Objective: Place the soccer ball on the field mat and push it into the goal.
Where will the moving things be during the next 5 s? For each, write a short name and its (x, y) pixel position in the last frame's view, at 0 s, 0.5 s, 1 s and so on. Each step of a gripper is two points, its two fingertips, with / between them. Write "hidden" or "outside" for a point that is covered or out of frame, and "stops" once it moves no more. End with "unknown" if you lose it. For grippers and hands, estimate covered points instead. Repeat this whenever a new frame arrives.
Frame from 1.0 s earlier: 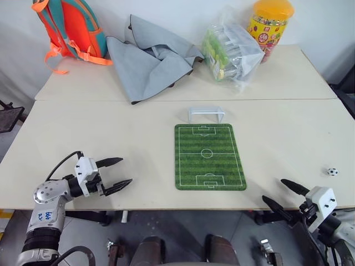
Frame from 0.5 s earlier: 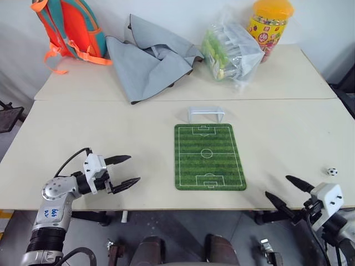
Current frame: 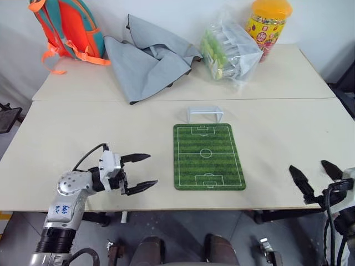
small black and white soccer ball: hidden (331, 171) (331, 171) hidden (283, 158) (213, 169) (204, 180) (202, 178) (203, 179) stops
left gripper: (151, 156)/(158, 181) (155, 160)/(162, 189) (154, 162)/(161, 192) (154, 157)/(162, 186) (153, 157)/(159, 185) (147, 170)/(149, 198) (145, 168)/(149, 196) (145, 167)/(150, 194) (146, 162)/(151, 189) (147, 159)/(152, 185) (148, 156)/(154, 182)
right gripper: (322, 161)/(290, 166) (342, 169)/(311, 168) (341, 171)/(314, 167) (325, 158)/(309, 156) (281, 153)/(272, 156) (205, 165)/(204, 174) (196, 176)/(196, 185) (194, 175)/(195, 184) (194, 171)/(195, 182) (195, 166)/(196, 180) (199, 170)/(200, 180)

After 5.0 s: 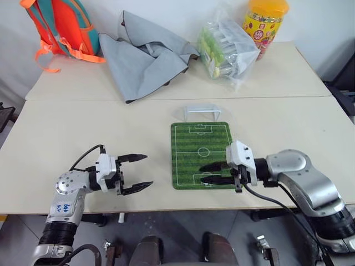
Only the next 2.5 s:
small black and white soccer ball: (206, 180) (204, 181) (201, 151) (198, 134) (195, 118) (196, 110)
left gripper: (148, 156)/(154, 182) (149, 158)/(154, 185) (146, 158)/(150, 186) (136, 151)/(143, 175) (126, 143)/(136, 163) (119, 140)/(130, 160)
right gripper: (199, 170)/(200, 180) (199, 186)/(199, 189) (199, 154)/(199, 157) (231, 146)/(228, 156) (263, 138)/(256, 155) (276, 137)/(268, 157)

